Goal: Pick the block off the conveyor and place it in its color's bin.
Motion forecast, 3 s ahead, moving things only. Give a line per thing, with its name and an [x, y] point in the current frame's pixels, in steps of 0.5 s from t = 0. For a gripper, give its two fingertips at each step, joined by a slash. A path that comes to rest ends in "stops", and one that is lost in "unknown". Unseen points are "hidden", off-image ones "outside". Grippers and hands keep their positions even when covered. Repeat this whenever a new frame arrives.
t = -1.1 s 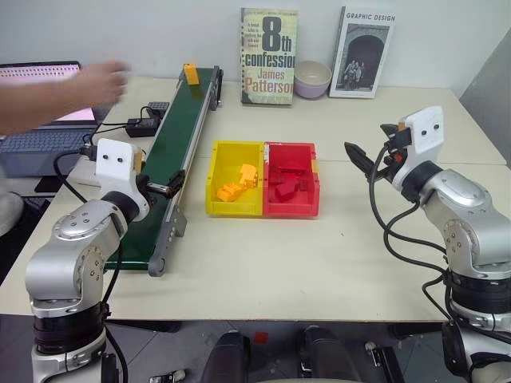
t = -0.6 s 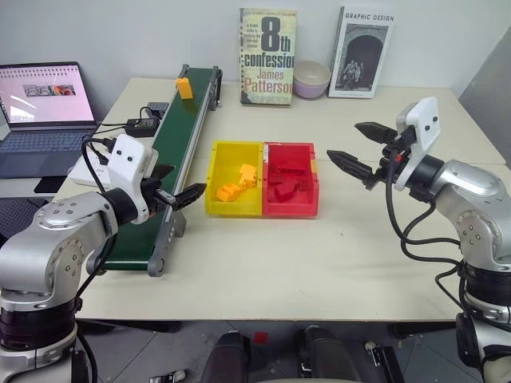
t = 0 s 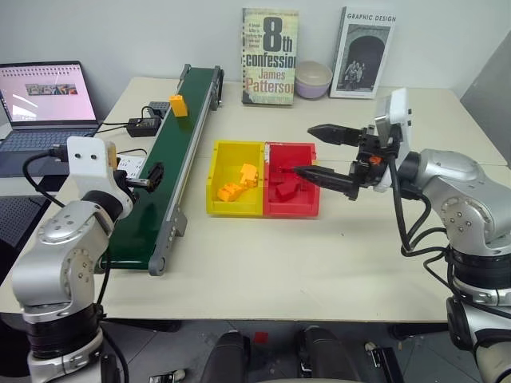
yellow-orange toy block: [178, 105] [170, 125] [160, 147] [149, 171] [150, 177] [193, 144] [232, 185]
left gripper: [159, 163]/[117, 160] [162, 161]/[119, 162] [169, 161]/[129, 163] [167, 169]/[133, 173] [164, 173]/[141, 176] [210, 142]/[186, 137] [255, 163]/[239, 148]
right gripper: [293, 169]/[307, 130] [274, 178]/[286, 135] [275, 177]/[288, 133] [282, 171]/[297, 127] [287, 170]/[303, 127] [294, 176]/[315, 134] [300, 191]/[325, 154]

